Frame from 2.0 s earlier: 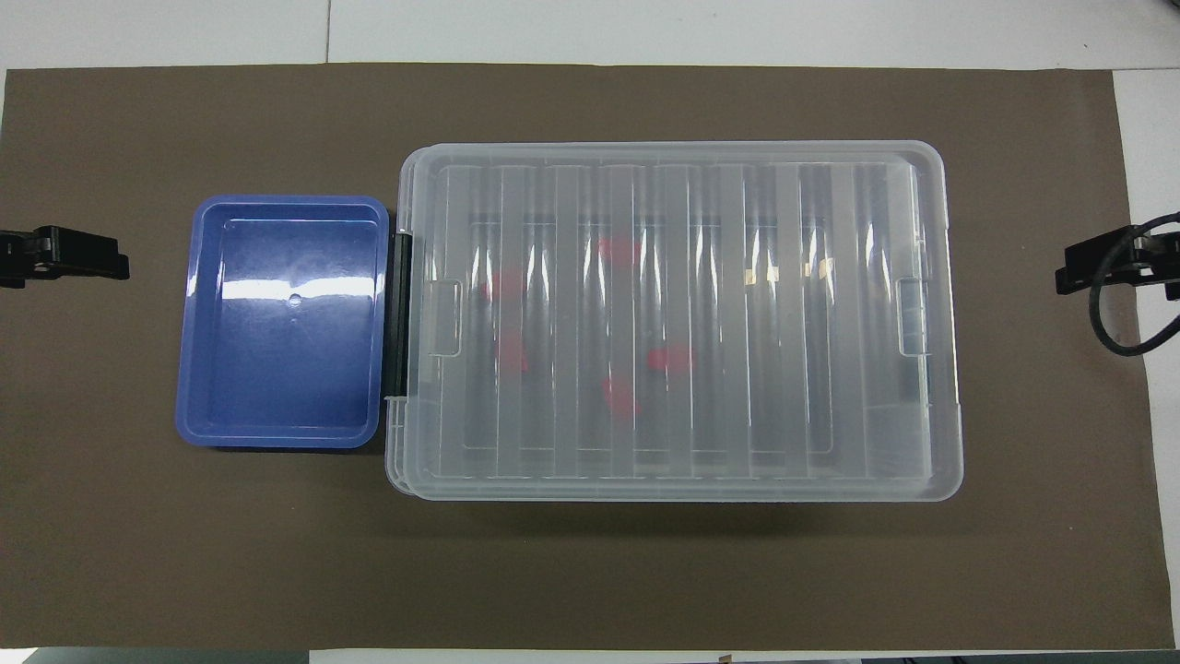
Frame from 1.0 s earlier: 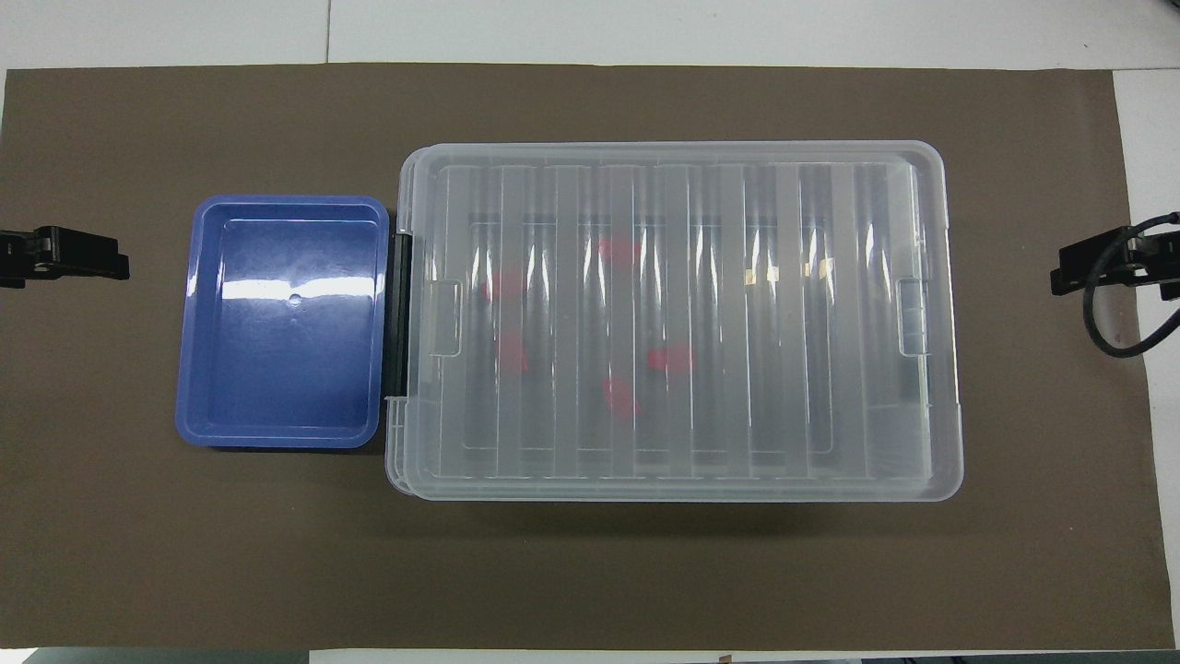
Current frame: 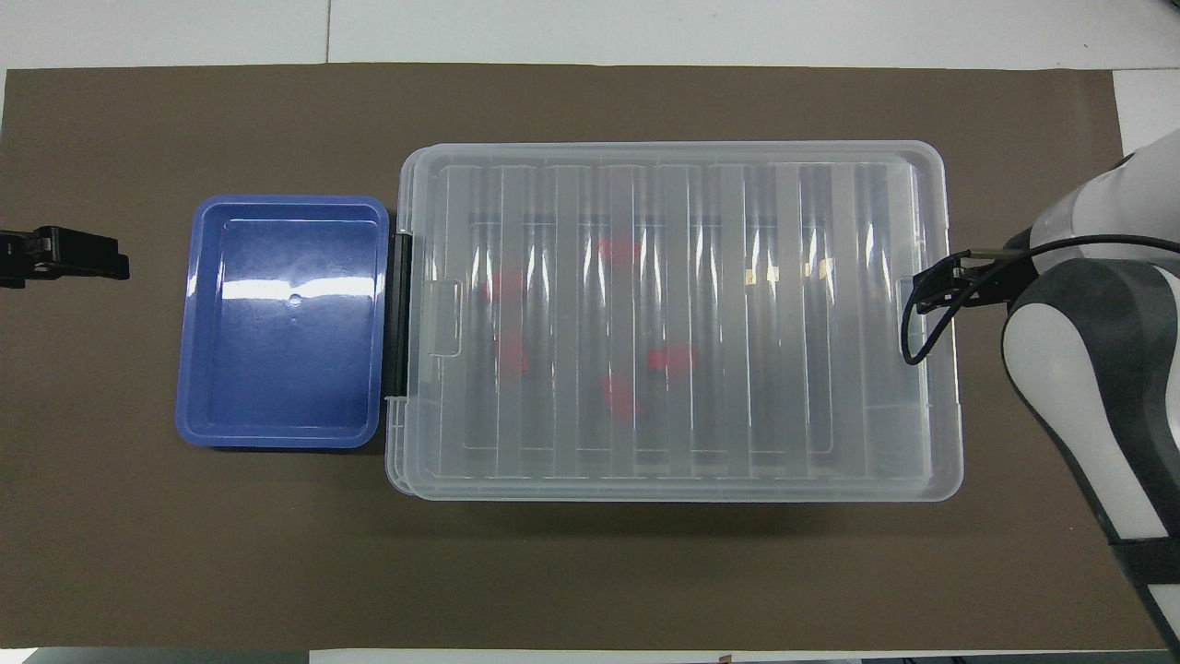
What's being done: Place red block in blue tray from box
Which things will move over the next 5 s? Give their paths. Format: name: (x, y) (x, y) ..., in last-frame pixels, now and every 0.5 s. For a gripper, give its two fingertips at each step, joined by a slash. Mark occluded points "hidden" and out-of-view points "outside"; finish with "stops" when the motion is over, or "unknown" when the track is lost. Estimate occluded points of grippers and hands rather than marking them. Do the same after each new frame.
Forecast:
clear plastic box lid: (680, 319) (681, 319) (687, 321) (702, 321) (725, 321) (765, 321) (800, 322) (826, 324) (843, 325) (868, 326) (874, 326)
robot's left gripper: (110, 262)/(13, 272) (110, 262)/(13, 272) (110, 262)/(13, 272) (110, 262)/(13, 272) (110, 262)/(13, 272) (111, 267)/(14, 277) (114, 268)/(17, 278) (171, 266)/(75, 275) (354, 270)/(267, 287) (470, 306)/(396, 325) (521, 328)/(477, 342)
robot's right gripper: (1015, 307)/(930, 302) (1005, 327)/(922, 322) (1025, 333)/(943, 327) (1045, 337)/(963, 333) (1080, 323)/(999, 325) (1115, 320)/(1036, 327) (1147, 316)/(1069, 327) (1175, 318)/(1097, 333) outside/(1112, 336) outside/(1141, 338) outside/(1146, 340)

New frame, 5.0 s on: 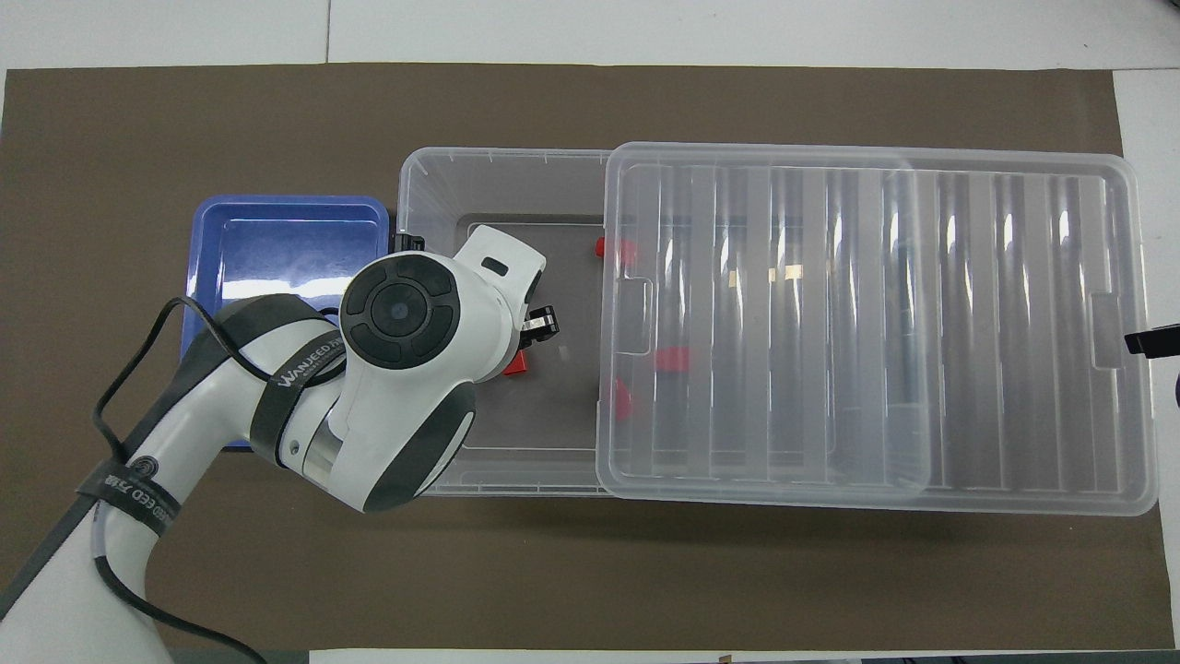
red block: (511, 350) (511, 350) hidden hidden hidden hidden hidden (309, 295) (295, 295) stops
robot's left gripper: (521, 328)/(481, 341) (520, 340)/(502, 346) (541, 340)/(485, 358) (536, 355)/(481, 373) (519, 351)/(497, 359) (485, 372)/(459, 380) (422, 352)/(393, 358) (322, 315)/(295, 317) (304, 313)/(280, 314) (296, 308)/(272, 309) (316, 308)/(253, 309)
robot's right gripper: outside/(1146, 339) outside/(1147, 318) outside/(1101, 287) (1173, 263)/(1077, 274) (1163, 267)/(1063, 269) (1171, 271)/(1069, 268) outside/(1139, 275) outside outside (1168, 337)/(1167, 337) (1132, 325)/(1131, 325)

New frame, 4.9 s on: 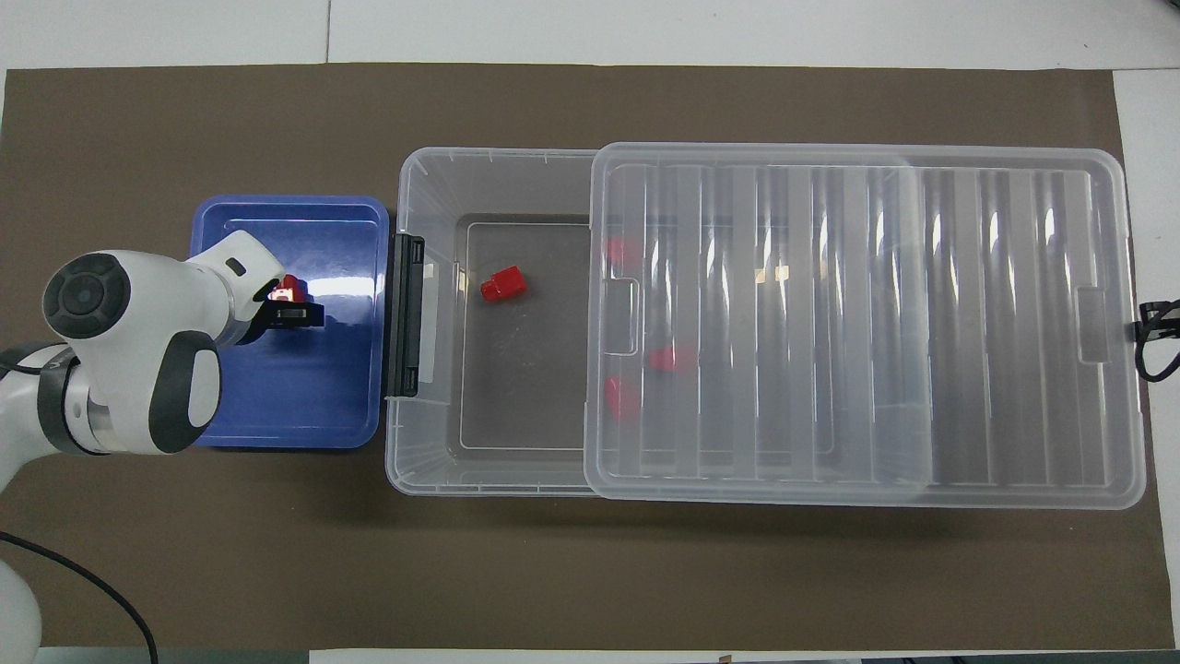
clear plastic box lid: (861, 325) (816, 321) (788, 321) (758, 321) (737, 321) (722, 321) (707, 321) (696, 321) stops
robot's left gripper: (313, 309)/(258, 310) (297, 291)/(228, 293) (225, 262)/(141, 264) (158, 261)/(67, 269) (111, 254)/(14, 263) (111, 256)/(15, 264) (107, 266)/(10, 274) stops
robot's right gripper: (1140, 327)/(1139, 327) (1100, 318)/(1099, 318) (1066, 316)/(1065, 316) (1038, 315)/(1037, 315) (1015, 316)/(1014, 316) (995, 314)/(994, 314) (983, 314)/(983, 314) (974, 314)/(973, 314) (968, 314)/(967, 314) (965, 315)/(964, 315) (973, 306)/(972, 306)

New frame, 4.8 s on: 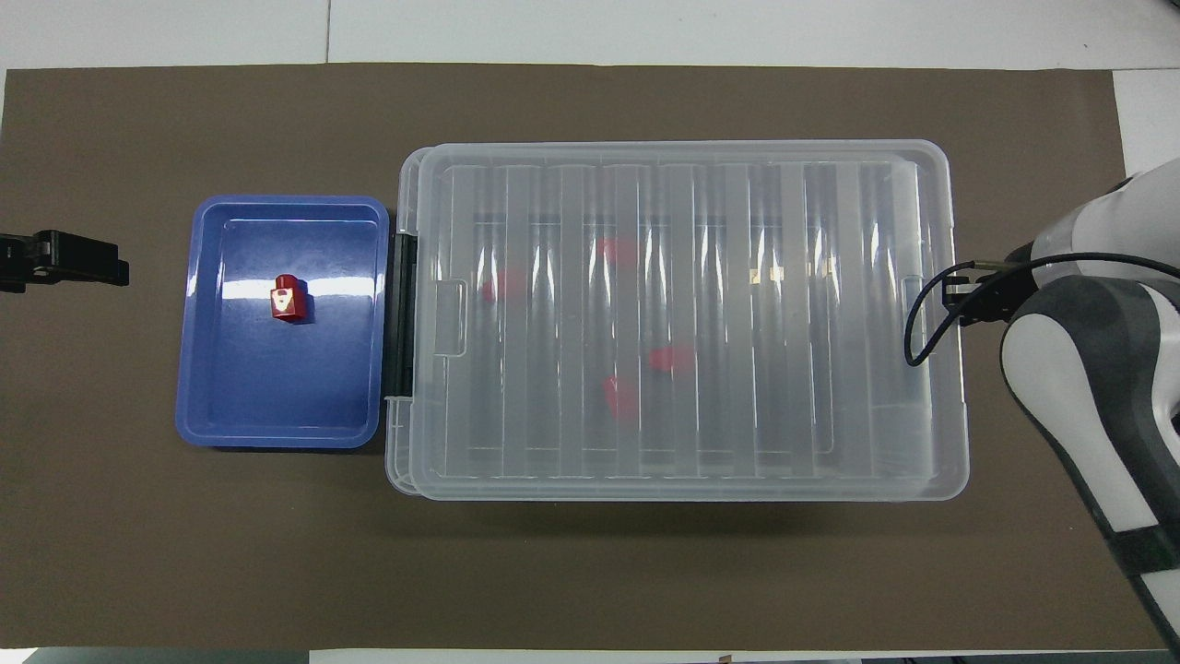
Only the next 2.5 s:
robot's right gripper: (966, 311)/(966, 311) (1018, 301)/(1018, 301) (1095, 307)/(1079, 305) (1155, 309)/(1058, 295) (1167, 292)/(1063, 278) (1167, 290)/(1063, 279)

